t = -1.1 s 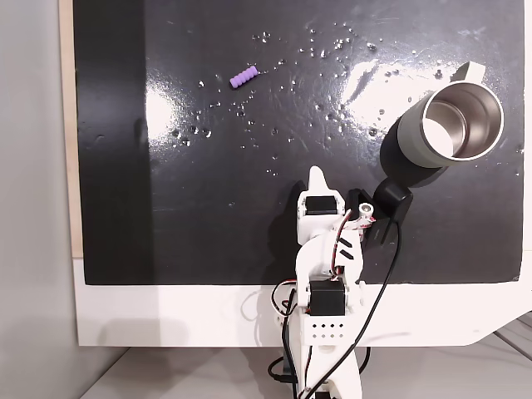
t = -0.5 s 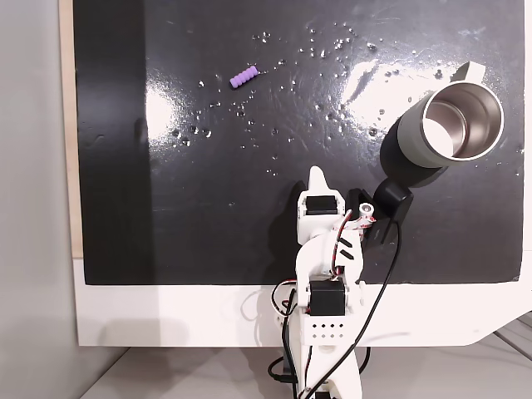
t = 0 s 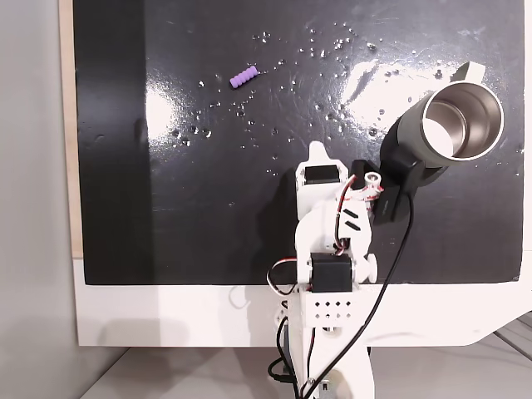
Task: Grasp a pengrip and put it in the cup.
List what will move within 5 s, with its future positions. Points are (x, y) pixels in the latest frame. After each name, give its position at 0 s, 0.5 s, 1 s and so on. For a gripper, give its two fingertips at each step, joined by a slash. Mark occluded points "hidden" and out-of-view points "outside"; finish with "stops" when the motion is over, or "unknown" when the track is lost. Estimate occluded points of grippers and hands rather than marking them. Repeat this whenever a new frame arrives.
gripper: (318, 146)/(318, 146) (302, 80)/(302, 80) (271, 72)/(271, 72) (259, 67)/(259, 67) (256, 73)/(255, 71) (256, 84)/(247, 60) (253, 88)/(245, 69) (254, 89)/(253, 88) (247, 66)/(247, 66) (297, 10)/(297, 10) (446, 36)/(447, 35)

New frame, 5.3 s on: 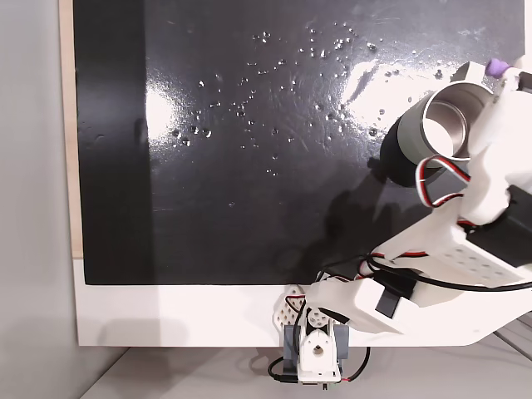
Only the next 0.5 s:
purple pen grip: (506, 71) (496, 105)
gripper: (517, 86)/(518, 85) (507, 121)/(507, 121)

